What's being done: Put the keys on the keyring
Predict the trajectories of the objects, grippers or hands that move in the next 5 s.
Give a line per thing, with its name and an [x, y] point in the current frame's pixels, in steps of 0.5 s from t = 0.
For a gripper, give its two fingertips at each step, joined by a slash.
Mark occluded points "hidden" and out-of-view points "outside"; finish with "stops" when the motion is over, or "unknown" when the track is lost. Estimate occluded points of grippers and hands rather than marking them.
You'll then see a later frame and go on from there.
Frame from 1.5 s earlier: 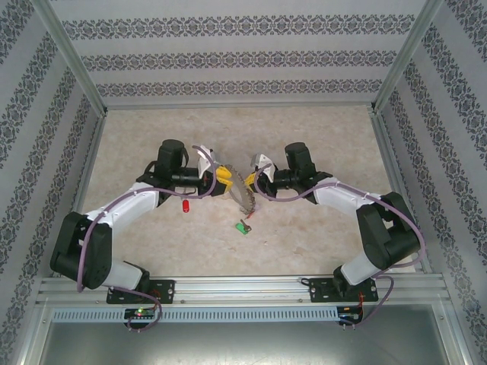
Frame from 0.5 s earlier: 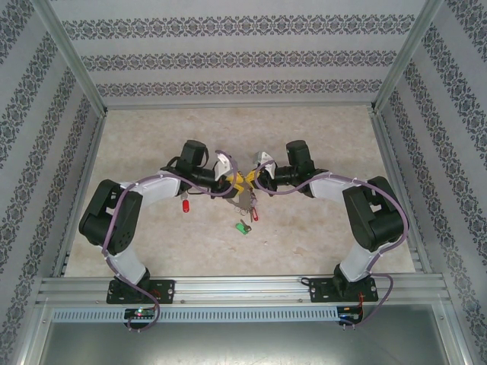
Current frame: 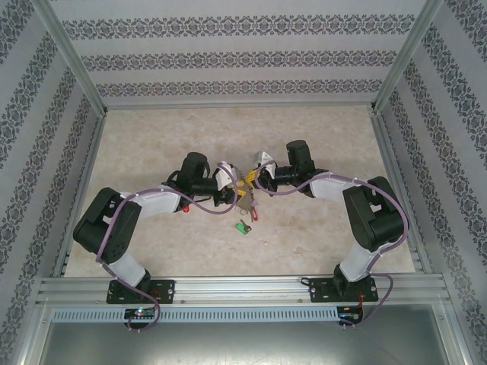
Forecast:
large metal keyring holder: [242, 191] [243, 190] [243, 189] [243, 188] [243, 188] [243, 189] [243, 191] [244, 191] [247, 186] [247, 175] [242, 168]
key with red tag: [253, 214] [253, 214] [252, 214] [251, 214] [251, 214] [252, 215] [253, 216] [253, 216] [253, 213] [249, 206] [246, 199]
robot's left gripper: [243, 185]/[245, 194] [241, 176]/[245, 186] [244, 173]/[246, 180] [243, 175]/[246, 183] [244, 177]/[246, 181] [244, 182]/[244, 182] [243, 183]/[243, 183] [244, 182]/[244, 182] [244, 180]/[245, 184] [242, 180]/[244, 187] [235, 165]/[238, 172]
robot's right gripper: [246, 180]/[246, 180] [247, 179]/[247, 179] [247, 179]/[247, 179] [247, 179]/[247, 179] [247, 180]/[247, 179] [250, 179]/[251, 176] [252, 183]/[252, 178] [247, 184]/[247, 179] [248, 181]/[248, 181] [246, 173]/[246, 173] [246, 162]/[246, 161]

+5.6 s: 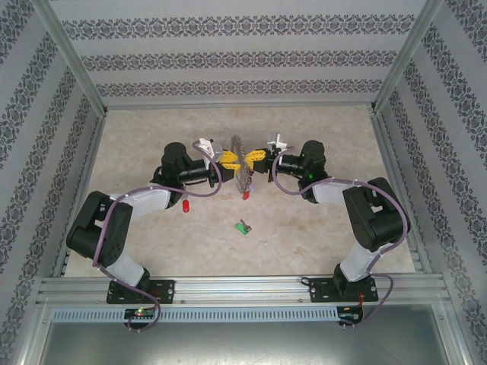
large metal keyring holder: [240, 164] [242, 164] [242, 165] [240, 162] [240, 176] [240, 185] [241, 186] [242, 187] [242, 186] [242, 186] [240, 181]
key with red tag: [247, 193] [246, 194] [246, 195] [234, 192] [248, 200] [255, 206] [254, 208] [252, 211] [245, 214] [244, 214] [248, 207]
robot's left gripper: [237, 158]/[240, 166] [241, 155]/[243, 161] [241, 158]/[243, 164] [243, 158]/[243, 159] [242, 171]/[242, 172] [240, 179]/[240, 179] stops
robot's right gripper: [246, 158]/[246, 158] [246, 159]/[246, 158] [246, 159]/[246, 158] [246, 158]/[246, 158] [251, 169]/[253, 163] [247, 183]/[248, 177] [244, 180]/[244, 177] [243, 180]/[243, 179] [243, 179]/[244, 178] [244, 178]/[244, 178] [256, 174]/[259, 169]

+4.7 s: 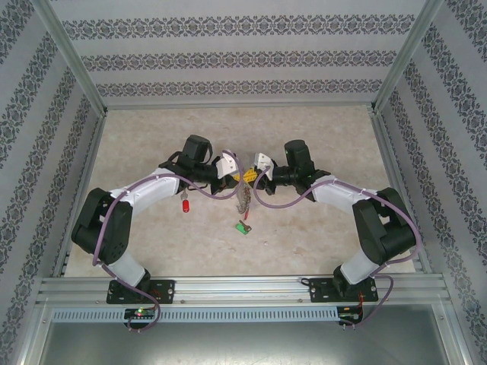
large metal keyring holder: [242, 186] [239, 177] [234, 173] [229, 171] [227, 171] [227, 171] [227, 171] [227, 172] [228, 173] [235, 179] [244, 188]
key with red tag: [247, 214] [248, 203] [243, 198] [238, 196] [237, 195] [237, 195] [237, 195] [237, 196] [238, 200] [242, 208] [247, 218]
key with green tag: [243, 227] [243, 229] [243, 229] [243, 229] [243, 229] [242, 229] [242, 229] [242, 229] [257, 214] [264, 201] [259, 197]
robot's left gripper: [242, 180]/[242, 181] [241, 173]/[241, 173] [235, 169]/[235, 169] [229, 166]/[229, 167] [226, 166]/[226, 166] [226, 167]/[226, 167] [226, 167]/[226, 167] [226, 167]/[226, 167] [228, 167]/[228, 168] [236, 182]/[236, 182] [245, 190]/[245, 191]
robot's right gripper: [244, 179]/[245, 177] [255, 180]/[258, 176] [248, 230]/[253, 228] [245, 232]/[252, 230] [245, 232]/[250, 230] [248, 231]/[250, 230] [248, 231]/[251, 230] [249, 230]/[249, 230] [255, 213]/[256, 213] [269, 197]/[269, 197] [260, 189]/[260, 189]

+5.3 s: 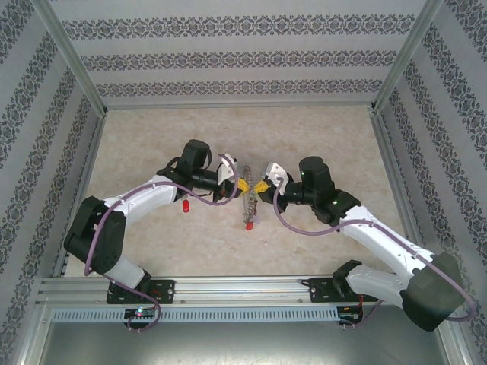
key with red tag: [250, 224] [250, 223] [251, 223] [252, 221] [255, 218] [256, 217] [254, 219] [253, 222] stops
robot's right gripper: [254, 190]/[255, 190] [251, 187]/[251, 187] [250, 187]/[250, 187] [251, 184]/[251, 184] [253, 180]/[253, 180] [257, 182]/[258, 182] [260, 183]/[265, 178] [256, 189]/[258, 184] [254, 190]/[256, 186] stops

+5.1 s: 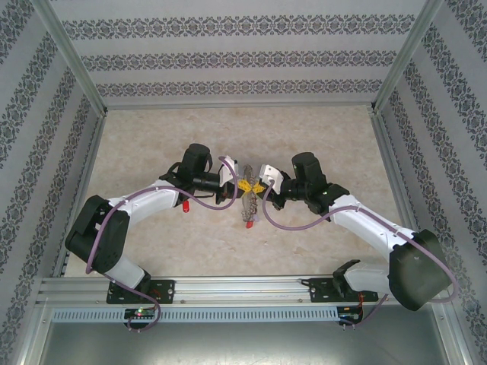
robot's right gripper: [253, 190]/[254, 190] [252, 191]/[252, 190] [253, 192]/[253, 191] [254, 192]/[254, 190] [256, 191]/[257, 187] [259, 195]/[261, 191] [263, 189]/[266, 183] [260, 189]/[260, 189] [261, 190]/[263, 186] [261, 187]/[263, 182] [260, 188]/[262, 182]

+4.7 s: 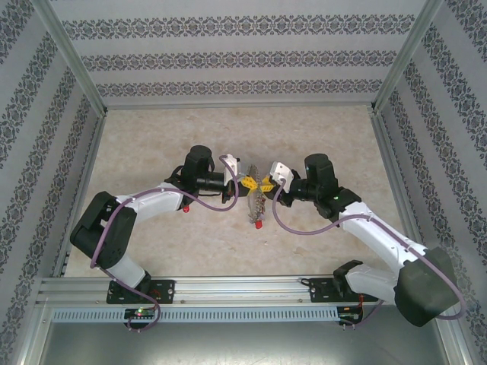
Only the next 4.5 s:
robot's right gripper: [261, 188]/[263, 183] [260, 189]/[262, 183] [259, 190]/[261, 185] [258, 190]/[258, 188] [257, 189]/[257, 189] [256, 190]/[257, 189] [255, 191]/[256, 190] [255, 191]/[256, 190] [256, 190]/[256, 190] [259, 190]/[260, 186]

